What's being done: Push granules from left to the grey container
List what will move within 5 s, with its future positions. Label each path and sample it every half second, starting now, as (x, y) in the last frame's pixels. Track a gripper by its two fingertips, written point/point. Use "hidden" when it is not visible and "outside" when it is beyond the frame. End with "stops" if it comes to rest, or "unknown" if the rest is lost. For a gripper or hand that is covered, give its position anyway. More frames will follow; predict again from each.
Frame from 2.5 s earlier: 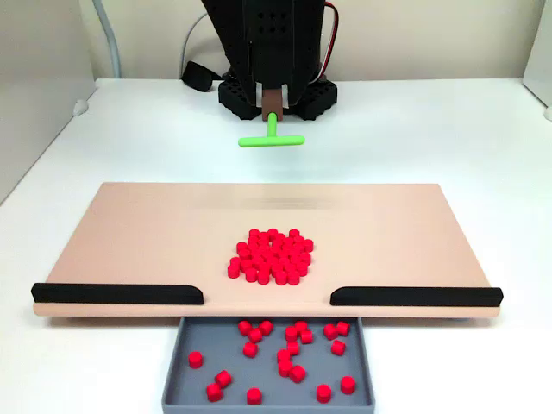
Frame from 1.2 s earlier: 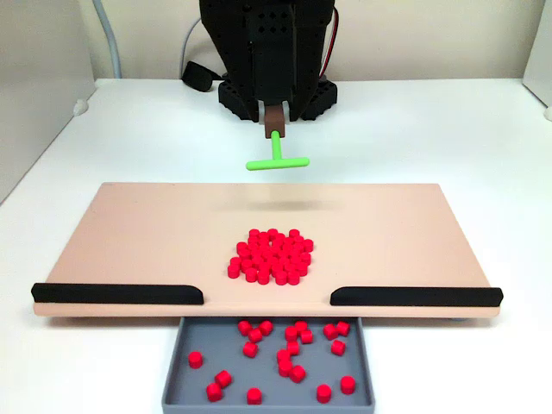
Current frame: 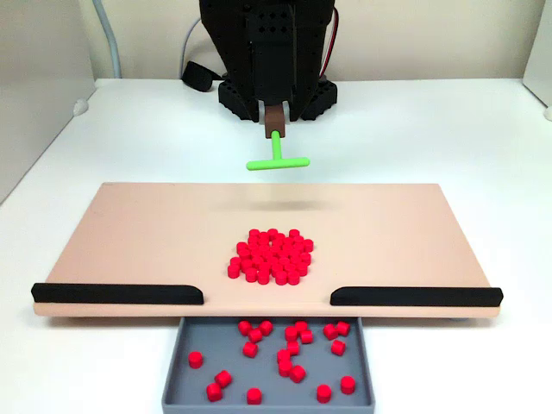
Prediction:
green T-shaped pusher with brown handle: (276, 141) (321, 132) (358, 128) (366, 141) (392, 186) (411, 206) (413, 230) (394, 246) (398, 259) (392, 259) (371, 261)
gripper: (260, 119)/(272, 119) (268, 119)/(281, 119) (348, 101)/(361, 101) (370, 109)/(380, 113) (430, 168)/(438, 174) (451, 186)/(458, 193) (454, 217)/(459, 225) (432, 232)/(436, 241) (437, 245)/(442, 254) (432, 246)/(435, 255) (414, 249)/(418, 258)

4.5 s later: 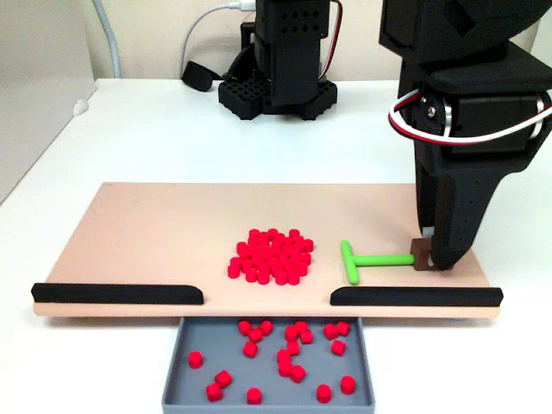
green T-shaped pusher with brown handle: (392, 259) (371, 261) (356, 264) (347, 268) (339, 273) (333, 279) (326, 284) (321, 285) (323, 238) (310, 139) (308, 106)
red granule: (293, 278) (293, 278) (293, 279) (292, 284) (289, 288) (284, 293) (278, 324) (293, 391) (296, 405) stops
red granule: (281, 278) (281, 278) (280, 278) (275, 281) (271, 286) (267, 292) (259, 297) (260, 299) (267, 331) (268, 339) (268, 339)
red granule: (302, 269) (302, 269) (301, 270) (295, 274) (288, 279) (279, 285) (270, 292) (270, 341) (262, 379) (260, 385) (260, 385)
gripper: (432, 246)/(435, 255) (414, 249)/(418, 258) (395, 251)/(398, 260) (384, 254)/(389, 262) (374, 255)/(379, 262) (366, 256)/(372, 263) (355, 259)/(364, 266) (346, 260)/(356, 267) (346, 217)/(356, 222) (308, 113)/(320, 114) (290, 86)/(302, 86)

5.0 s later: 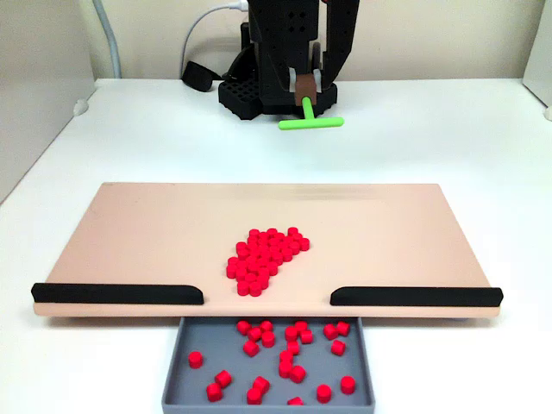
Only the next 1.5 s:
green T-shaped pusher with brown handle: (308, 106) (298, 107) (293, 117) (293, 117)
gripper: (290, 86)/(302, 86) (281, 87)/(293, 87) (279, 95)/(291, 95) unknown

